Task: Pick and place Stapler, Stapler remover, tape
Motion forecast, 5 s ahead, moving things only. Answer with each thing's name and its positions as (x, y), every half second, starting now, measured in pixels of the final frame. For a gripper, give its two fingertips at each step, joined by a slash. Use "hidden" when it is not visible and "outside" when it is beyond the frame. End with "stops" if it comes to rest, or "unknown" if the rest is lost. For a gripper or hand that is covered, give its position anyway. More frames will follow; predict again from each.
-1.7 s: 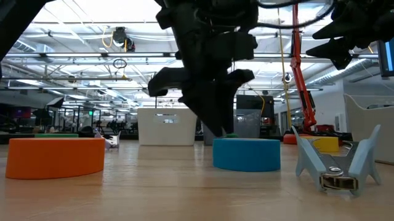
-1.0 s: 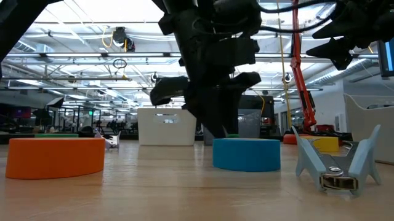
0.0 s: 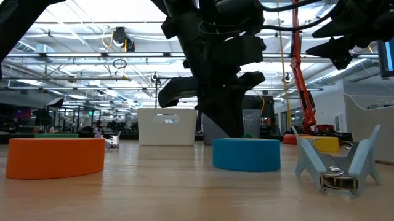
small green stapler: (244, 142) (241, 129) (239, 115) (233, 97) (212, 72) (190, 87) (167, 103) (161, 119) (160, 121) hidden hidden
robot's left gripper: (234, 141)/(233, 141) (232, 141)/(232, 141) (230, 132)/(230, 132) (234, 89)/(234, 89) (201, 67)/(201, 67) (161, 96)/(161, 96) (167, 95)/(167, 95) (158, 114)/(158, 114) (158, 120)/(158, 120) (155, 122)/(155, 123) (154, 120)/(158, 122)

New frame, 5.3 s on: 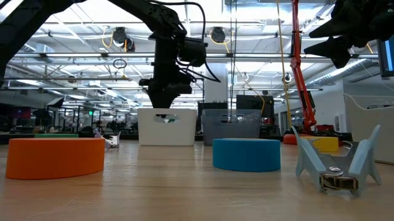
robot's left gripper: (157, 115)/(161, 117) (172, 109)/(177, 110) (184, 112)/(190, 113) (172, 122)/(177, 124) (165, 122)/(170, 125) (165, 123)/(169, 125) (174, 121)/(178, 123) (182, 118)/(186, 121) (187, 85)/(192, 83) (247, 75)/(250, 70) (252, 116)/(259, 115)

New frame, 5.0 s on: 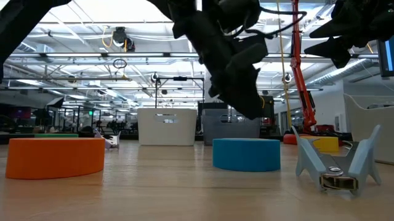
small yellow stapler: hidden hidden hidden hidden hidden hidden (245, 79) (191, 72) hidden hidden (161, 123)
robot's left gripper: (252, 116)/(259, 115) (246, 127)/(259, 125) (247, 129)/(261, 127) (249, 143)/(263, 143) (251, 144)/(259, 144) (256, 143)/(259, 143) (246, 69)/(249, 68) (165, 89)/(167, 90) (145, 108)/(147, 109) (156, 113)/(157, 114) (154, 124)/(156, 125)

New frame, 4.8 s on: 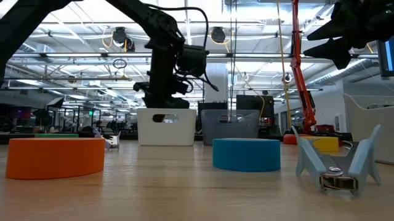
robot's left gripper: (153, 123)/(155, 124) (154, 124)/(157, 126) (156, 119)/(165, 123) (165, 96)/(174, 97) (195, 77)/(200, 73) (179, 70)/(183, 64) (112, 76)/(115, 74) (71, 102)/(79, 106) (97, 110)/(110, 113) (97, 113)/(112, 115) (99, 122)/(114, 123)

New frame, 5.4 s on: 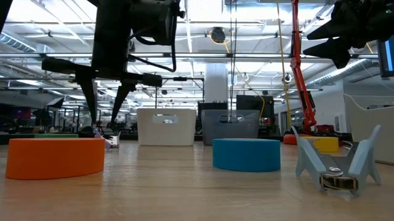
lilac staple remover: (107, 141) (107, 141) (107, 141) (107, 141) (112, 141) (116, 138) (139, 109) (198, 41) (213, 61) (223, 103) (226, 115)
robot's left gripper: (89, 120)/(105, 122) (91, 129)/(107, 130) (85, 131)/(101, 132) (84, 139)/(100, 140) (94, 147)/(110, 147) (104, 146)/(109, 146) (130, 116)/(135, 115) (194, 52)/(197, 50) (213, 63)/(215, 61) (225, 102)/(227, 102) (227, 121)/(229, 121)

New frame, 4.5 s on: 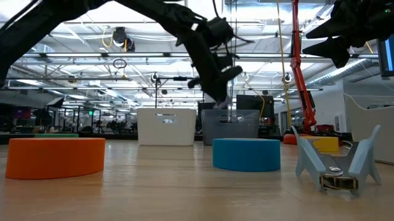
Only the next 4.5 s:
lilac staple remover: (223, 103) (226, 115) (229, 126) (231, 132) stops
robot's left gripper: (225, 102)/(227, 102) (227, 121)/(229, 121) (227, 123)/(232, 124) (224, 103)/(232, 104) (227, 47)/(236, 38) (236, 24)/(249, 8) (197, 40)/(206, 32) (146, 28)/(149, 14) (97, 24)/(93, 8) (75, 42)/(64, 26)
robot's right gripper: (305, 43)/(302, 57) (305, 43)/(302, 57) (304, 42)/(302, 56) (304, 41)/(302, 55) (304, 41)/(302, 55) (306, 33)/(302, 50) outside outside outside outside

